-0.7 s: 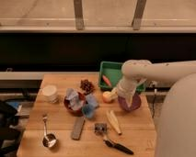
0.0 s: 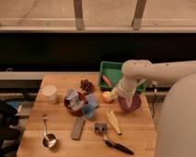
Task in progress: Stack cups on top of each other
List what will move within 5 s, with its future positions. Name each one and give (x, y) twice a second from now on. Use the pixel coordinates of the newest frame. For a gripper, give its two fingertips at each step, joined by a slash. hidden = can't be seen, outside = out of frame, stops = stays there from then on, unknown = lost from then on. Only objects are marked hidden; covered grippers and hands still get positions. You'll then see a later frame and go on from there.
blue plastic cup: (89, 111) (89, 111) (89, 111) (89, 111) (89, 111) (89, 111) (89, 111) (89, 111) (88, 111) (90, 112) (91, 104)
robot's right gripper: (110, 100)/(129, 105) (110, 100)/(129, 105) (110, 100)/(129, 105) (109, 100)/(129, 105) (94, 101)/(114, 104) (80, 109)/(100, 107) (86, 108)/(106, 107) (88, 109)/(107, 109) (92, 112)/(104, 112) (96, 113)/(98, 113) (98, 107)/(99, 107)

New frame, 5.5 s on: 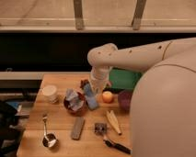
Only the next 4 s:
blue plastic cup: (90, 91) (80, 86) (70, 82) (62, 80) (55, 79) (51, 82) (49, 87) (48, 89) (47, 90)
robot's right gripper: (98, 93)/(99, 93) (84, 84)/(86, 84) (73, 81)/(75, 81) (73, 81)/(75, 81) (62, 78)/(64, 78) (58, 81)/(59, 80) (56, 86)/(58, 86) (48, 89)/(61, 86) (44, 89)/(62, 84)

